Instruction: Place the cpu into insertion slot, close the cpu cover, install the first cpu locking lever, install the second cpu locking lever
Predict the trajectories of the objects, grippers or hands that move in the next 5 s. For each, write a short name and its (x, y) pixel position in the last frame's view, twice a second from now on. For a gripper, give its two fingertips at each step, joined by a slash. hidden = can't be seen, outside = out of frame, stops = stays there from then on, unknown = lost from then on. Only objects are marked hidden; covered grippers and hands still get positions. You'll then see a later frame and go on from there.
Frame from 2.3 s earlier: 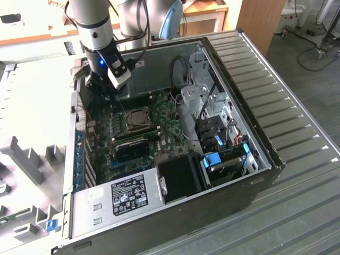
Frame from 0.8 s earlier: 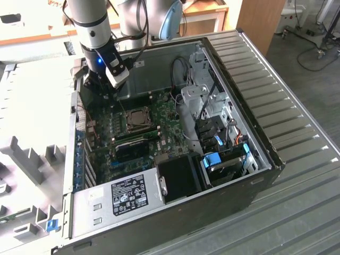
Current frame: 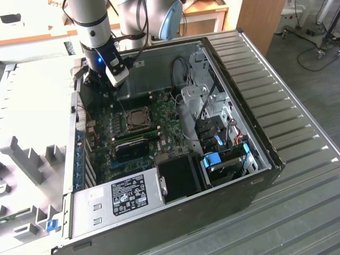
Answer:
black robot gripper: (109, 103)/(112, 102) (109, 102)/(112, 101) (110, 101)/(112, 101) (110, 101)/(112, 100) (110, 101)/(112, 100) (111, 100)/(113, 100) (113, 100)/(115, 99) (115, 100)/(117, 99) (116, 99)/(119, 99) (118, 99)/(120, 99) (119, 99)/(121, 99)

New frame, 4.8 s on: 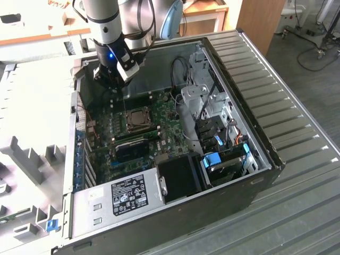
metal CPU locking lever: (125, 107) (128, 106) (131, 105) stops
black robot gripper: (119, 99)/(121, 99) (119, 99)/(122, 99) (120, 99)/(122, 98) (121, 99)/(123, 98) (123, 98)/(125, 98) (125, 98)/(127, 97) (127, 98)/(129, 97) stops

